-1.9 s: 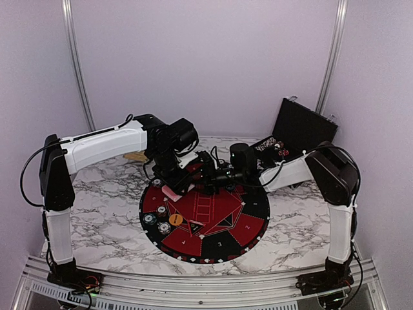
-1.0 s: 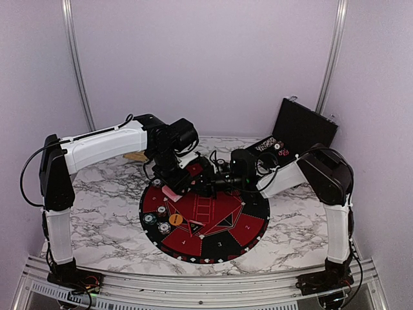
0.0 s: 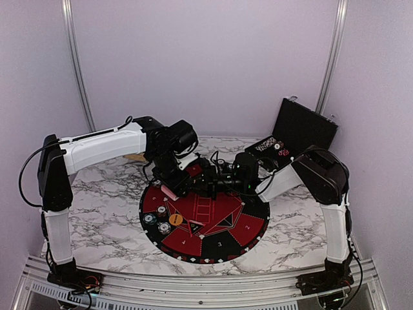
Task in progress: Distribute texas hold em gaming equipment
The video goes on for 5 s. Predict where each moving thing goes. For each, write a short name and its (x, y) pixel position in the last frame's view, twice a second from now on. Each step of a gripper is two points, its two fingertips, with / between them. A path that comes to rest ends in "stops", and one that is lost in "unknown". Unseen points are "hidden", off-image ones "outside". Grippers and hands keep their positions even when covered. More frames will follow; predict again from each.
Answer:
right gripper: (187, 181)/(188, 188) (187, 181)/(188, 188) (188, 180)/(189, 188) (189, 180)/(190, 188) (189, 179)/(190, 187) (187, 175)/(190, 183) (187, 175)/(189, 182) (186, 176)/(188, 182) (186, 175)/(188, 181) (188, 174)/(189, 180) (190, 175)/(192, 179)

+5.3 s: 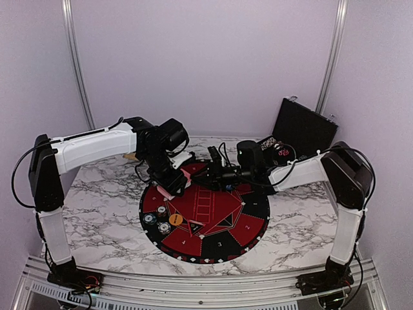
right gripper: (190, 176)/(192, 179) (190, 176)/(192, 179) (190, 175)/(192, 178) (189, 175)/(191, 179) (189, 176)/(191, 179) (188, 176)/(190, 180) (188, 176)/(190, 180) (187, 175)/(190, 181) (185, 175)/(189, 183) (183, 176)/(188, 186) (182, 178)/(187, 187)

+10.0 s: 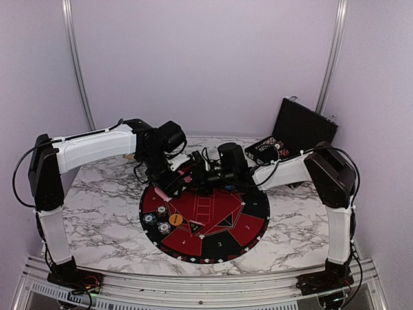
red-backed playing card: (176, 182) (176, 182) (177, 182) (177, 181) (178, 180) (179, 179) (179, 179) (179, 179) (179, 178) stops
right gripper: (181, 176)/(184, 185) (181, 176)/(184, 185) (181, 175)/(184, 182) (182, 174)/(184, 180) (184, 173)/(186, 177) (188, 172)/(190, 175) (188, 172)/(190, 175) (189, 172)/(190, 175) (190, 172)/(191, 175) (192, 172)/(193, 174) (194, 172)/(195, 174)

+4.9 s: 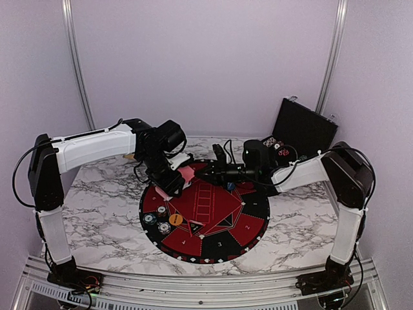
red-backed playing card: (181, 176) (183, 174) (185, 172) (189, 169) (192, 169) (196, 168) (213, 169) (243, 179) (252, 181) stops
right gripper: (194, 172)/(195, 174) (195, 170)/(196, 173) (198, 168)/(199, 170) (202, 165)/(202, 167) (206, 165)/(207, 168) (211, 165)/(212, 168) (227, 167)/(228, 170) (255, 177)/(256, 180) (264, 179)/(265, 182) stops

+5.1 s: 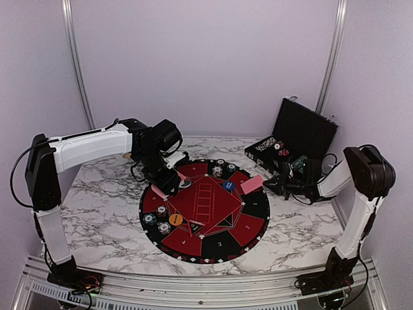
right gripper: (263, 182)/(263, 185) (262, 182)/(263, 185) (259, 182)/(261, 187) (256, 179)/(263, 188) (241, 173)/(245, 183) (214, 175)/(218, 183) (199, 173)/(201, 180) (191, 174)/(194, 181) (187, 177)/(192, 185) (184, 178)/(188, 185) (184, 179)/(187, 185)

